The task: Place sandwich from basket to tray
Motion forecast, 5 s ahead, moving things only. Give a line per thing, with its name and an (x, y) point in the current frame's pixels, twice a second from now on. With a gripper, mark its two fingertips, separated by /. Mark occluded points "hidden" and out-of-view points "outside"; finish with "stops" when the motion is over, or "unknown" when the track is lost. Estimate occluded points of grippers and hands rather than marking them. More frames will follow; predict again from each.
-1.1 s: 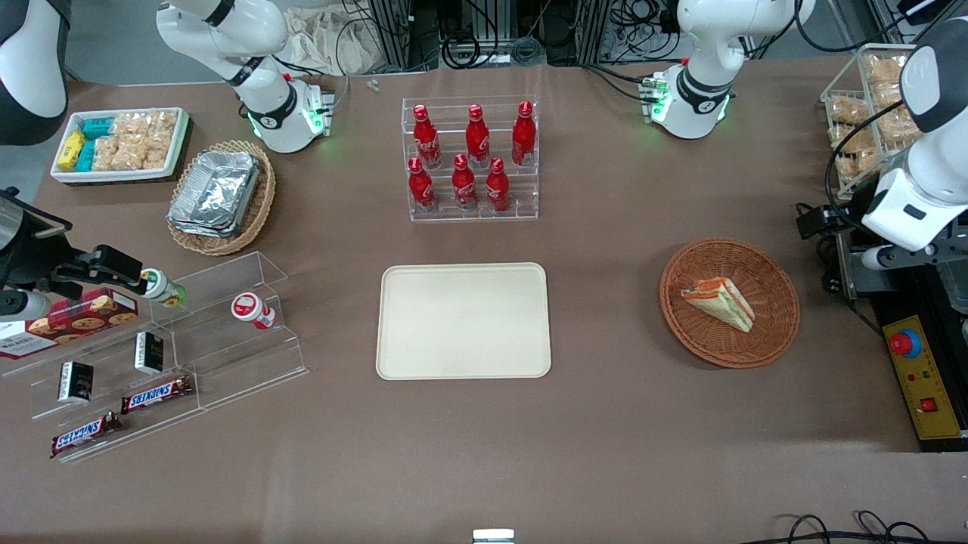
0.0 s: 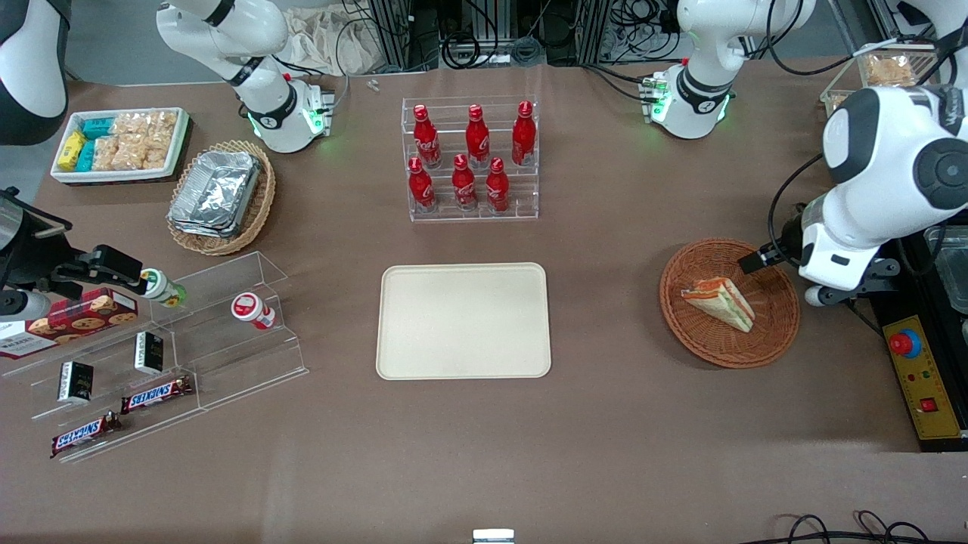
triangular sandwich: (721, 302) (721, 302) (721, 302) (721, 302) (721, 302) (730, 301) (753, 282) (701, 268) (615, 273) (548, 286) (520, 302)
gripper: (747, 267)/(790, 247) (724, 296)/(749, 261) (715, 305)/(733, 269) (713, 309)/(728, 274) (713, 303)/(721, 286) (724, 296)/(727, 289) (759, 274)/(763, 267) (695, 252)/(702, 247) (601, 239)/(609, 236) (540, 255)/(547, 254) (512, 269)/(519, 269)

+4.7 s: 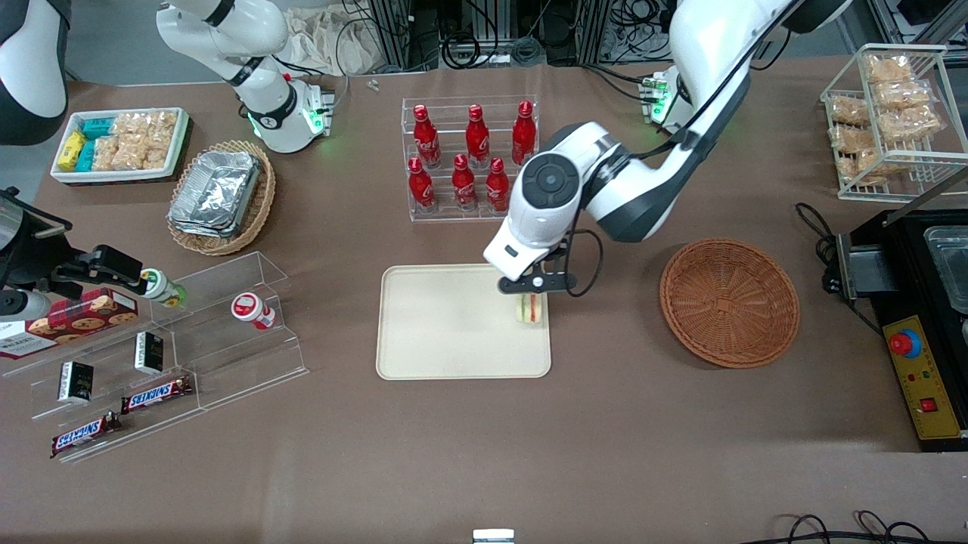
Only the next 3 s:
gripper: (523, 264)/(530, 264) (511, 276)/(518, 276) (523, 293)/(529, 293) (517, 296)/(543, 291) (547, 273)/(592, 262) (654, 262)/(708, 259) (768, 248)/(828, 252)

